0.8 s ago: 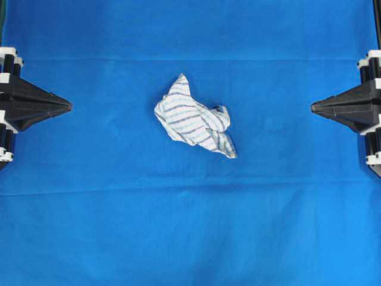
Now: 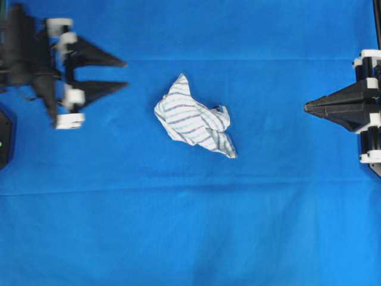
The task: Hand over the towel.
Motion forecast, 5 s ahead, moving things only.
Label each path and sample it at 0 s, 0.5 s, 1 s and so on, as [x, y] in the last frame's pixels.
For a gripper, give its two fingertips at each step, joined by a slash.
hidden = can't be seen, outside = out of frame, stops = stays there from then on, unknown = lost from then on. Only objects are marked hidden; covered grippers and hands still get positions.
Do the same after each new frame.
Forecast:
white towel with blue stripes: [193, 120] [193, 121] [193, 123] [197, 115] [204, 101] [198, 102] [195, 102] [179, 98] [165, 94] [168, 95] [187, 96]
robot's left gripper: [123, 61]/[126, 83] [174, 75]/[176, 116] [181, 95]/[181, 122] [183, 96]/[183, 102] [182, 68]/[182, 76] [172, 74]/[172, 84] [173, 76]/[173, 85] [175, 76]/[175, 86] [175, 76]/[175, 85] [177, 78]/[177, 87] [157, 48]/[159, 108]
robot's right gripper: [302, 124]/[301, 110] [296, 126]/[294, 113] [293, 128]/[292, 114] [293, 128]/[292, 114] [292, 122]/[291, 109] [288, 116]/[287, 103] [240, 145]/[237, 92] [162, 146]/[164, 96] [145, 139]/[148, 93] [148, 125]/[149, 105] [169, 124]/[170, 104]

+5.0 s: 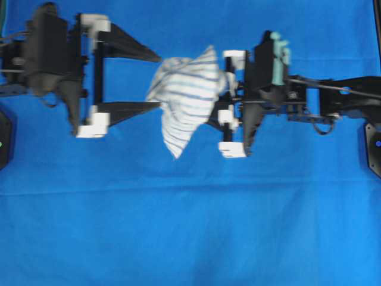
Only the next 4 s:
white towel with blue stripes: [187, 96] [239, 91] [209, 96] [196, 104] [195, 114] [192, 116] [187, 116] [183, 116] [182, 116]
robot's left gripper: [157, 48]/[158, 108] [97, 41]/[98, 104] [100, 43]/[102, 105] [103, 44]/[104, 106] [103, 44]/[105, 106] [103, 44]/[105, 106] [103, 44]/[105, 106] [105, 45]/[106, 106] [72, 40]/[74, 103]
robot's right gripper: [169, 124]/[170, 104] [217, 121]/[217, 100] [201, 113]/[204, 96] [199, 138]/[202, 123] [198, 140]/[200, 126] [198, 149]/[205, 112] [212, 121]/[216, 72] [253, 106]/[257, 50] [273, 104]/[278, 49]

